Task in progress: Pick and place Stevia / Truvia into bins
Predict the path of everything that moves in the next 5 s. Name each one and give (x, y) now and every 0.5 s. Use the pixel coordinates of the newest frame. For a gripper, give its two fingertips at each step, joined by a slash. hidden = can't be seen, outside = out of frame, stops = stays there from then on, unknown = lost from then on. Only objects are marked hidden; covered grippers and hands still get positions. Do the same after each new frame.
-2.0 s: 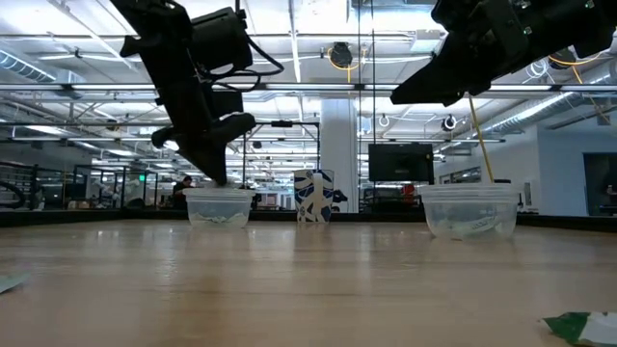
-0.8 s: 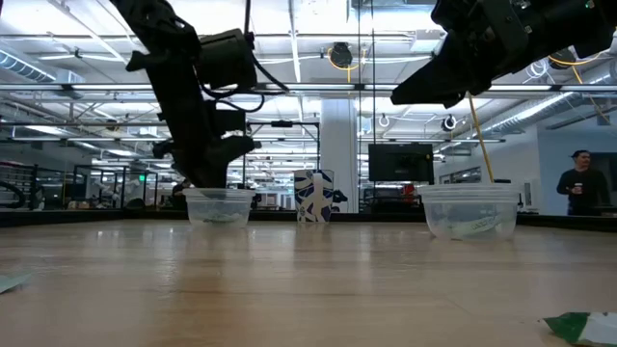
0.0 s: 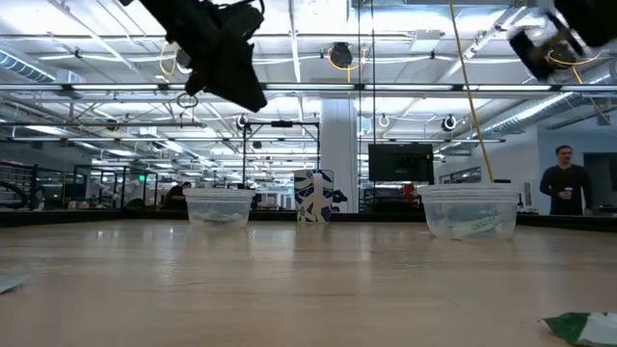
green and white Truvia packet: hidden hidden hidden hidden hidden hidden (454, 169) (469, 207) (484, 216) stops
clear plastic tub: (470, 211) (470, 211) (470, 211) (470, 211) (470, 211) (470, 211) (470, 211) (473, 211) (484, 211) stops
robot's left gripper: (259, 108)/(265, 104) (262, 109)/(269, 104) (264, 106)/(270, 101) (264, 106)/(270, 101) (264, 106)/(270, 102) (265, 105)/(271, 101) (265, 105)/(271, 100) (265, 105)/(271, 100) (265, 105)/(271, 100) (262, 91)/(265, 81) (133, 40)/(122, 2)
robot's right gripper: outside outside outside outside outside (491, 56)/(490, 56) (439, 138)/(439, 138) (462, 182)/(462, 182) (463, 184)/(464, 184) (417, 104)/(415, 111) (427, 84)/(420, 91)

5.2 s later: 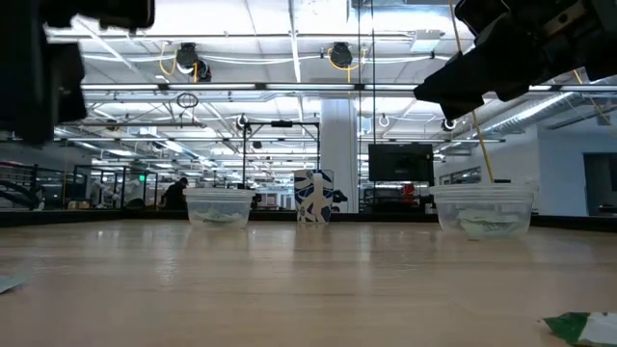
small pale green sweetener packet: (10, 282) (10, 282) (10, 282) (10, 282) hidden (233, 112) (229, 165) (222, 192) (218, 211) stops
robot's left gripper: (61, 134)/(48, 102) outside (18, 276)/outside outside outside (229, 111)/(229, 111) (228, 157)/(228, 157) (220, 193)/(220, 193) (219, 192)/(224, 195) (261, 115)/(267, 111) (283, 62)/(288, 52)
robot's right gripper: (428, 85)/(420, 92) (428, 85)/(419, 90) (428, 85)/(419, 90) (428, 85)/(419, 90) (428, 85)/(419, 90) (421, 64)/(412, 69) (418, 56)/(410, 61) (419, 58)/(411, 64) (435, 55)/(424, 63) outside/(443, 0) outside/(606, 158)

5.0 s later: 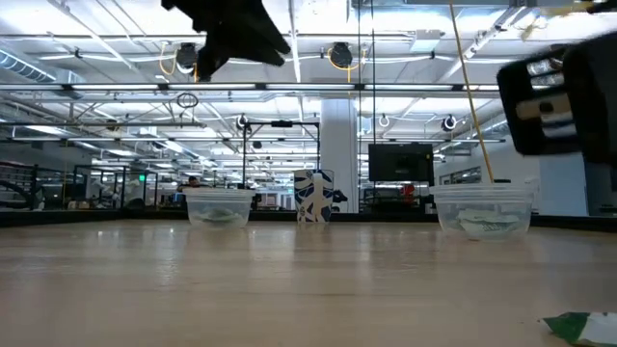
green and white Truvia packet: (588, 329) (577, 326) (575, 318) (540, 244) (482, 126) (496, 138) (478, 212) stops
robot's left gripper: (283, 62)/(288, 52) (281, 32)/(285, 19) (281, 32)/(284, 20) (281, 32)/(284, 20) (279, 35)/(283, 24) (279, 35)/(282, 24) (279, 35)/(282, 24) outside (144, 6)/outside (111, 17)/(105, 6) (122, 18)/(113, 6)
robot's right gripper: outside/(606, 158) outside/(574, 282) outside/(552, 317) outside/(566, 305) (510, 145)/(496, 144) (499, 109)/(494, 108) (491, 164)/(487, 159) outside outside (517, 10)/(509, 24) (516, 27)/(508, 41)

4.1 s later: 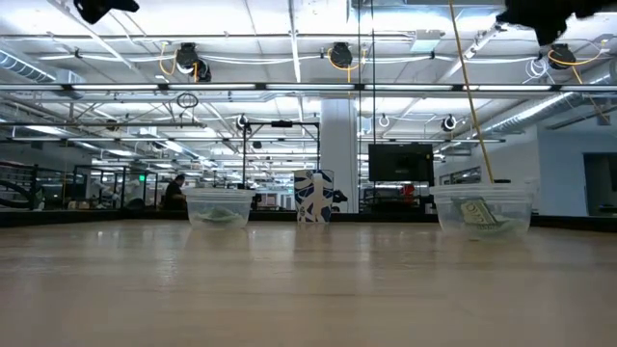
robot's left gripper: (140, 6)/outside (111, 22)/(106, 12) (121, 24)/(111, 13) (111, 44)/(96, 34) (128, 57)/(118, 48) stops
robot's right gripper: outside/(497, 5) (518, 18)/(510, 32) (514, 26)/(506, 41) (512, 44)/(502, 60) (523, 39)/(508, 52) (502, 59)/(491, 69) (491, 85)/(483, 91) stops

